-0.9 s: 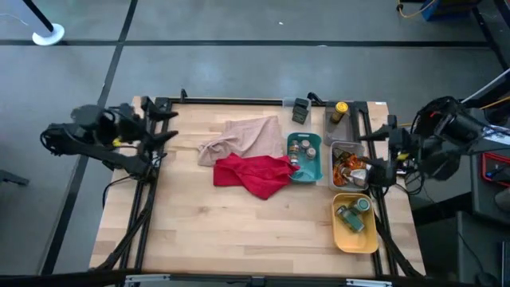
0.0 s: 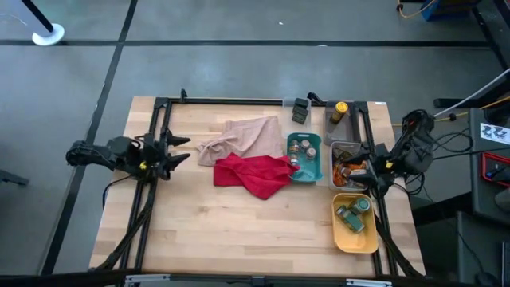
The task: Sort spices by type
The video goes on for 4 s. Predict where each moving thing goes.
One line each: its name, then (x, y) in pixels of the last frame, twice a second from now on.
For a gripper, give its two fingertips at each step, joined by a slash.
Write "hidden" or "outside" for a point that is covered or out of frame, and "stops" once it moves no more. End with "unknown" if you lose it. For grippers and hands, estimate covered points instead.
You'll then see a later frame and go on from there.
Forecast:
robot's left gripper: (190, 140)/(190, 154) (195, 139)/(198, 151) (197, 138)/(200, 151) (198, 140)/(201, 153) stops
robot's right gripper: (346, 177)/(341, 163) (334, 188)/(329, 174) (319, 182)/(315, 169) (324, 177)/(318, 164) (320, 175)/(317, 161) (320, 175)/(316, 161) (320, 172)/(318, 158) stops

